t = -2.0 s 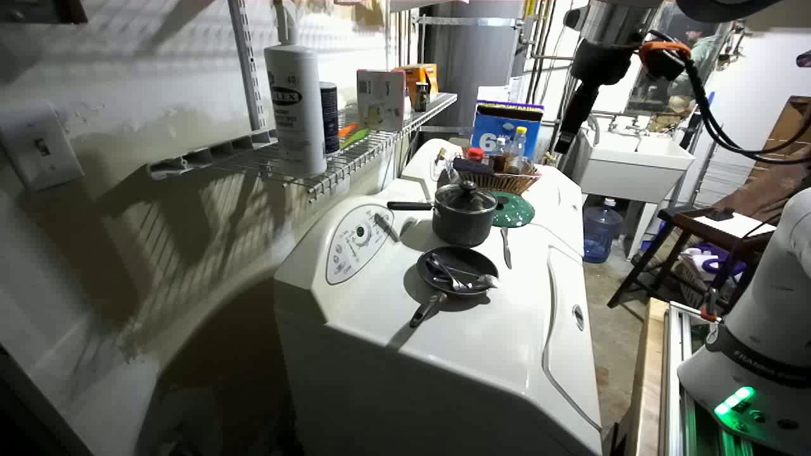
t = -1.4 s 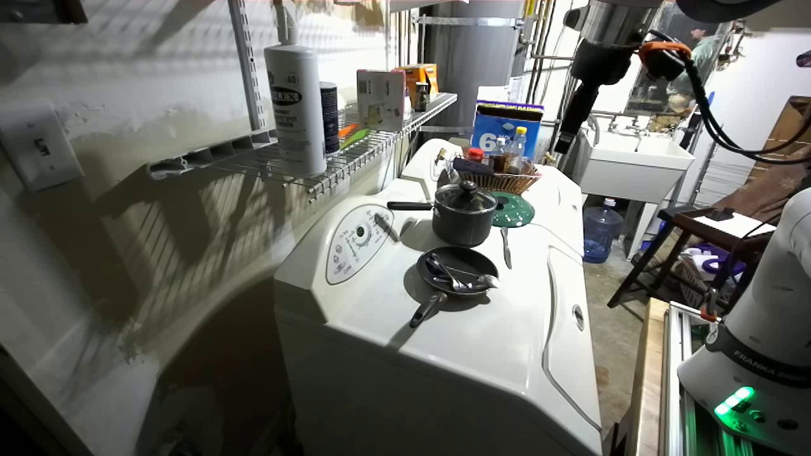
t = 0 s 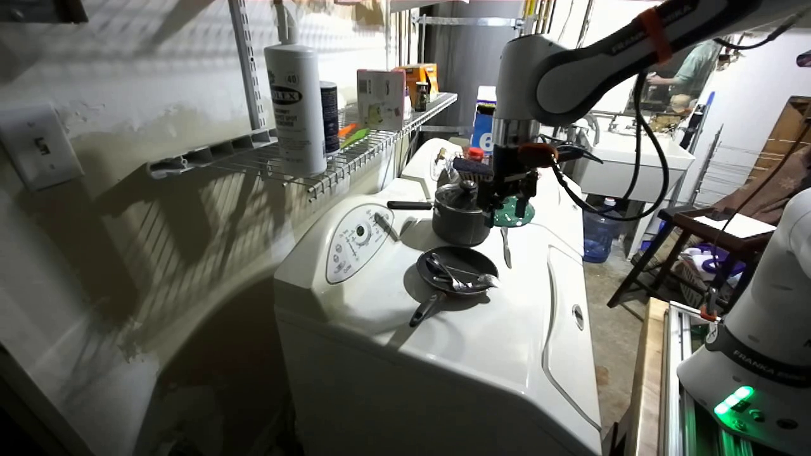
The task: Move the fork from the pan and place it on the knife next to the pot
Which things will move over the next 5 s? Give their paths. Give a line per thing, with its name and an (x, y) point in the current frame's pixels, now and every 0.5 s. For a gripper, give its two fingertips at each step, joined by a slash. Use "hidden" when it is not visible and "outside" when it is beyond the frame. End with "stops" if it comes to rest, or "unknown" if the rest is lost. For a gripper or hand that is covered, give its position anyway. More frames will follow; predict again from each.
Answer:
gripper: (518, 216)/(490, 225) (501, 238)/(471, 247) (497, 244)/(466, 254) (492, 248)/(462, 259) (470, 263)/(455, 269) (461, 263)/(447, 268) (456, 268)/(445, 273) (454, 270)/(442, 274) stops

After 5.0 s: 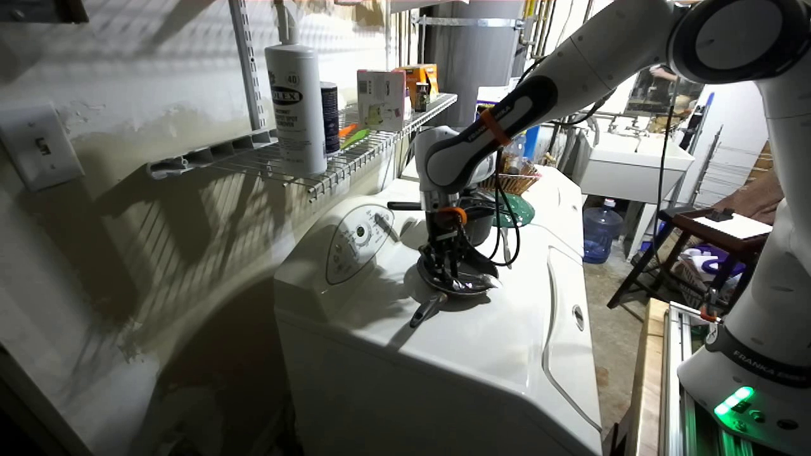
gripper: (455, 276)/(444, 280) (456, 275)/(444, 279) (456, 275)/(443, 279) (454, 276)/(443, 280) (451, 277)/(448, 278) (448, 274)/(446, 275) (445, 262)/(445, 262) (449, 262)/(444, 263) (450, 265)/(432, 273) (443, 267)/(429, 274) (439, 270)/(433, 272)

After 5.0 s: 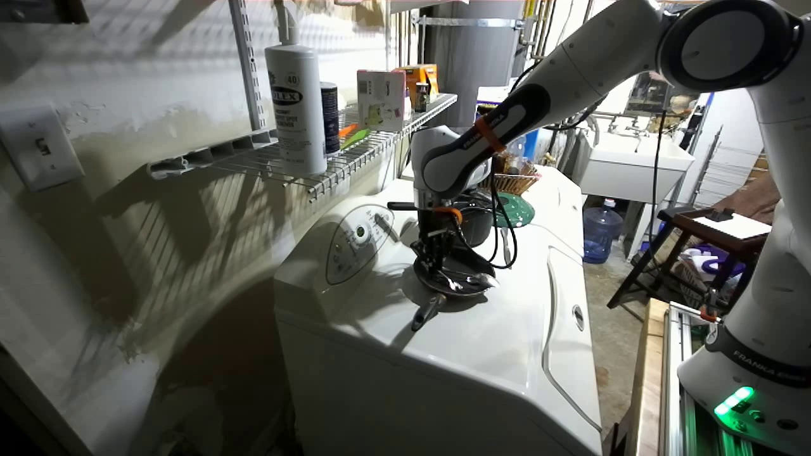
silver fork: (441, 274) (441, 274) (441, 274) (442, 266) (454, 253) (484, 238) (511, 223) (524, 220) (521, 227) (512, 233) (511, 232)
gripper: (439, 270)/(433, 272) (437, 269)/(433, 271) (436, 270)/(434, 271) (437, 264)/(435, 264) (448, 248)/(445, 249) (481, 234)/(478, 235) (511, 220)/(508, 220) (526, 217)/(523, 217) (522, 225)/(519, 225) (514, 232)/(511, 232) (514, 230)/(512, 230)

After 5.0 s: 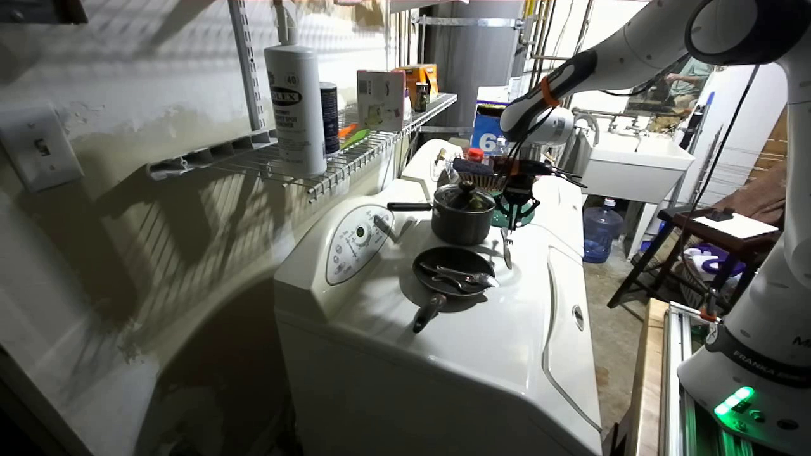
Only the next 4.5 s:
silver fork: (511, 232) (511, 234) (511, 238) (510, 244) (507, 249) stops
gripper: (514, 230)/(512, 230) (517, 232)/(515, 232) (515, 238)/(512, 237) (515, 245)/(513, 244) (514, 249)/(511, 248) (513, 253)/(506, 249) (519, 256)/(500, 247) (545, 253)/(516, 245) (573, 228)/(534, 228) (600, 188)/(554, 197)

